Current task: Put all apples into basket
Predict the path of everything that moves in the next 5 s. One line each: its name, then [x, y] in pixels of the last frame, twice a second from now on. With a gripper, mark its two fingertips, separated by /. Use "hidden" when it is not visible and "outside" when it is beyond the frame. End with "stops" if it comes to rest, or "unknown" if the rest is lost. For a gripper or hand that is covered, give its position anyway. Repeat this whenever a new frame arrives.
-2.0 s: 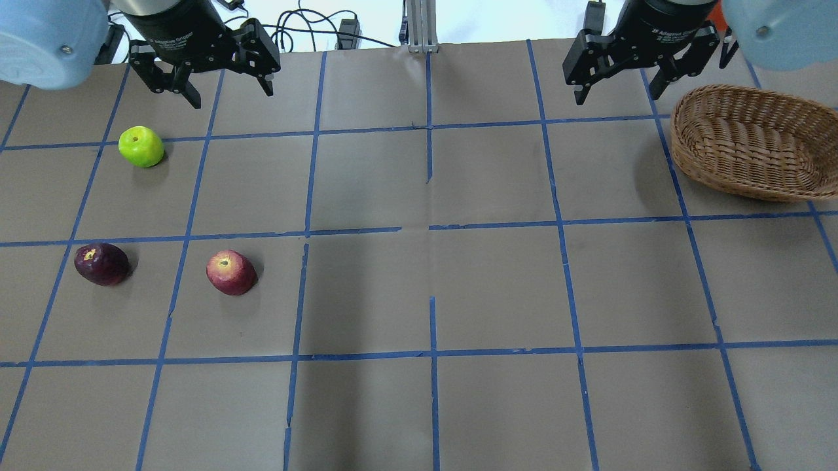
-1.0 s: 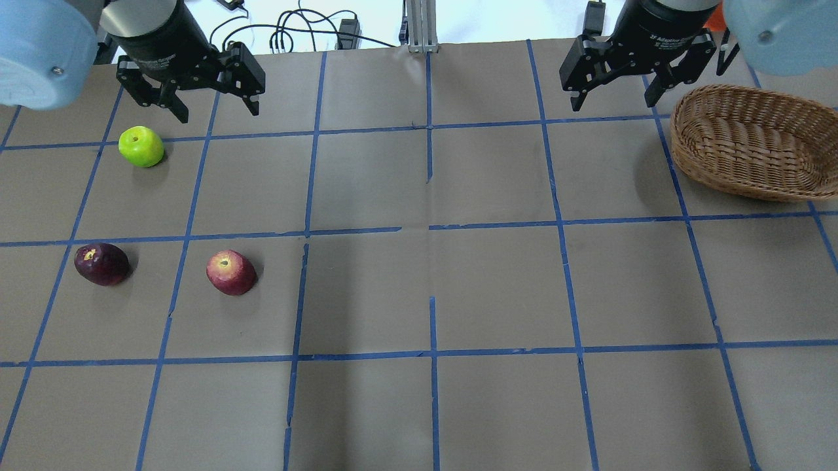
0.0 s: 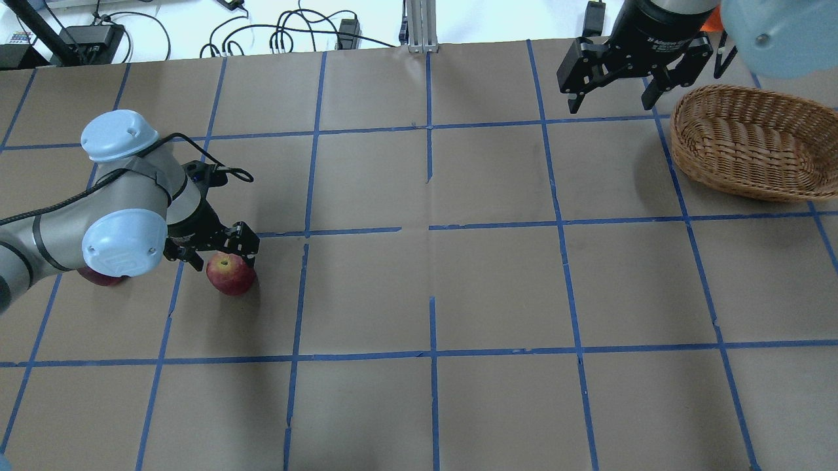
red apple: [230, 272] [234, 271] [257, 244] [327, 209] [384, 216] [422, 221] [422, 221] [422, 221] [422, 221] [424, 222] [434, 218]
robot's left gripper: [203, 265]/[250, 261] [215, 280]/[258, 276] [230, 249]/[268, 240] [328, 219]/[363, 200] [402, 230]/[435, 212] [384, 213]/[427, 191] [283, 182]/[343, 169] [148, 192]/[214, 186] [62, 220]/[121, 219] [44, 229]/[97, 232] [64, 239]/[109, 246]
robot's right gripper: [573, 108]/[641, 105] [572, 107]/[640, 104] [572, 106]/[640, 104] [574, 106]/[641, 103] [575, 106]/[643, 103] [577, 107]/[645, 104] [535, 119]/[597, 119] [428, 162]/[477, 159] [405, 200]/[452, 197] [405, 216]/[449, 212] [431, 202]/[462, 196]

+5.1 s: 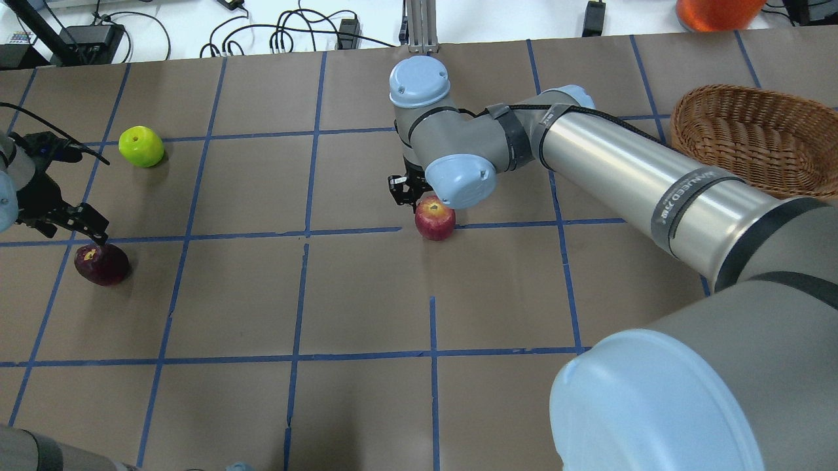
red apple: [435, 217] [594, 152] [760, 125] [784, 130] [789, 136] [778, 139] stops
dark purple apple: [102, 264] [101, 264] [104, 260] [216, 217] [328, 196] [410, 207] [425, 219] stops
robot's left gripper: [67, 241]/[112, 248] [86, 257]/[126, 263] [86, 256]/[121, 259] [182, 213]/[220, 202] [323, 198]/[358, 183] [399, 211]/[433, 198] [396, 208]/[440, 191] [326, 180]/[380, 171] [197, 150]/[254, 146] [100, 133]/[150, 133] [87, 140]/[131, 142]
robot's right gripper: [439, 198]/[471, 191] [569, 143]/[604, 134] [741, 122]/[776, 110] [776, 125]/[810, 113] [779, 106]/[829, 88] [731, 79]/[777, 59] [690, 87]/[737, 71] [585, 109]/[635, 100] [446, 167]/[496, 166] [411, 224]/[458, 227] [404, 226]/[450, 230]

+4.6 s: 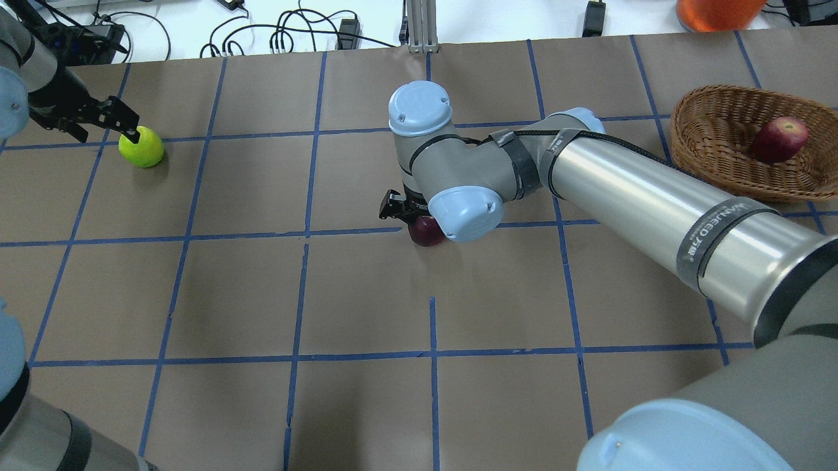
dark purple apple: [427, 225] [424, 225] [423, 224] [451, 193] [560, 138] [713, 108] [789, 130] [775, 164] [771, 165] [766, 165] [760, 164]
green apple: [141, 147] [141, 147] [141, 147] [144, 145] [151, 142] [192, 143] [288, 155] [380, 187] [419, 212] [437, 224] [437, 224]
robot's left gripper: [87, 137]/[136, 138] [94, 138]/[137, 140] [117, 145]/[156, 147] [127, 145]/[164, 147] [134, 140]/[169, 142] [170, 140]/[209, 135] [273, 160]/[314, 148] [367, 196]/[407, 185] [411, 219]/[454, 210] [381, 201]/[431, 191] [287, 209]/[350, 201]
robot's right gripper: [410, 228]/[457, 231] [400, 224]/[446, 228] [398, 224]/[443, 228] [419, 195]/[453, 198] [529, 115]/[566, 114] [714, 96]/[752, 88] [776, 119]/[812, 108] [780, 118]/[830, 102] [714, 92]/[764, 75] [612, 101]/[661, 91] [487, 148]/[536, 147]

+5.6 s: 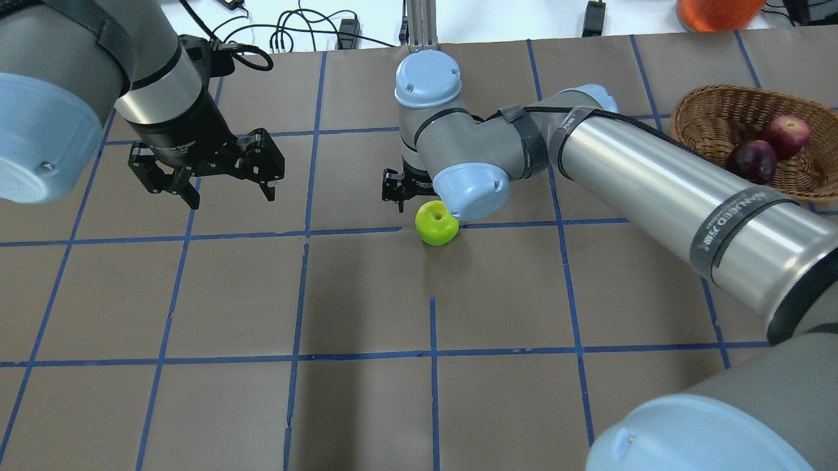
green apple: [437, 224] [435, 224] [439, 220] [438, 224] [437, 227] [436, 231] [434, 230] [432, 229] [433, 230] [432, 225] [563, 175]
robot's left gripper: [201, 203]/[269, 195] [188, 197]/[258, 189] [185, 190]/[255, 181] [184, 181]/[253, 173] [183, 179]/[252, 172] [184, 178]/[253, 171] stops
robot's right gripper: [404, 210]/[452, 212] [413, 227]/[458, 228] [418, 218]/[464, 218] [418, 219]/[463, 219] [412, 219]/[458, 218] [409, 224]/[455, 222] [410, 217]/[457, 215] [412, 221]/[459, 219] [413, 234]/[458, 232] [419, 214]/[460, 213] [552, 127]/[599, 121]

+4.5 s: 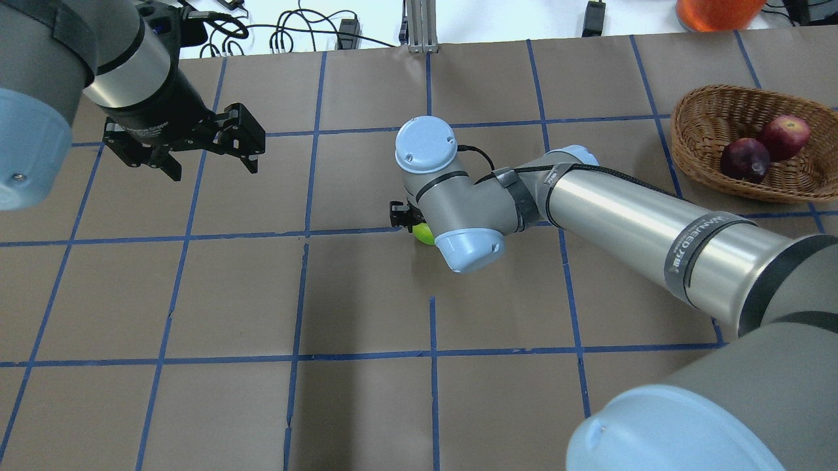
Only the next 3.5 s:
green apple: [432, 225] [565, 174] [698, 124] [754, 106] [743, 116] [733, 126] stops
robot's right gripper: [419, 213]/[461, 212] [556, 126]/[603, 120] [727, 102]/[774, 90] [719, 111]/[763, 100] [723, 92]/[772, 80] [622, 87]/[684, 78] [566, 171]/[637, 161] [569, 139]/[638, 133]

